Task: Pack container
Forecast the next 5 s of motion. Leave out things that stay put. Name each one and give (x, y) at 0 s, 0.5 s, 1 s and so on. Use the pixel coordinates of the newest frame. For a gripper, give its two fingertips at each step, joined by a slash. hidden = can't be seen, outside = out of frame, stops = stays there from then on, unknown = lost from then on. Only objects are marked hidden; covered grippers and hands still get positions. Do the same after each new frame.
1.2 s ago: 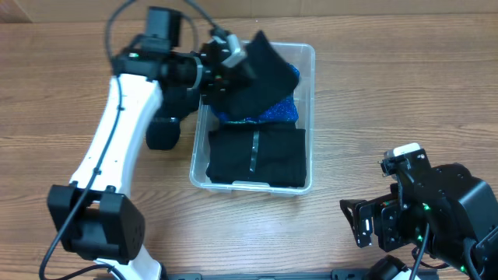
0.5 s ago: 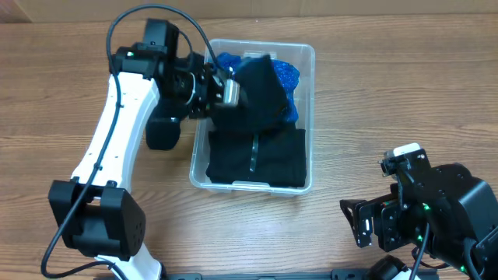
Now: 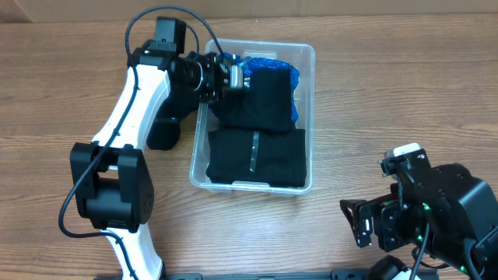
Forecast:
black bundled garment: (170, 97) (170, 97) (170, 97) (170, 97) (170, 97) (172, 98) (131, 77) (165, 96) (219, 128) (253, 147) (254, 148)
robot's left gripper: (243, 72)/(243, 91) (190, 32)/(221, 59) (71, 54)/(112, 54) (135, 75)/(157, 76) (143, 63)/(169, 66) (163, 71)/(178, 73) (155, 70)/(156, 70) (183, 60)/(184, 61) (282, 121)/(282, 122) (266, 116)/(273, 141) (191, 84)/(231, 124)

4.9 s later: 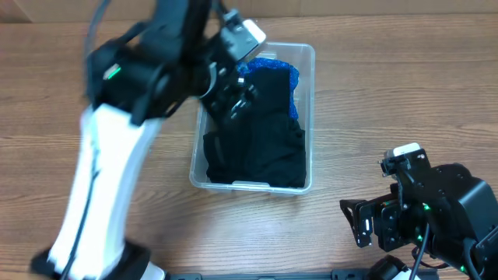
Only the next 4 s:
robot's left gripper: (218, 63)/(253, 100) (149, 126)/(203, 161) (112, 160)/(170, 182) (145, 199)/(189, 211) (162, 194)/(201, 207) (170, 196)/(206, 208) stops
robot's right gripper: (344, 204)/(392, 188) (344, 205)/(392, 188) (344, 204)/(392, 188) (344, 205)/(392, 188) (344, 205)/(392, 188) (344, 205)/(392, 188) (344, 205)/(392, 188) (323, 167)/(368, 154) (334, 187)/(372, 182)

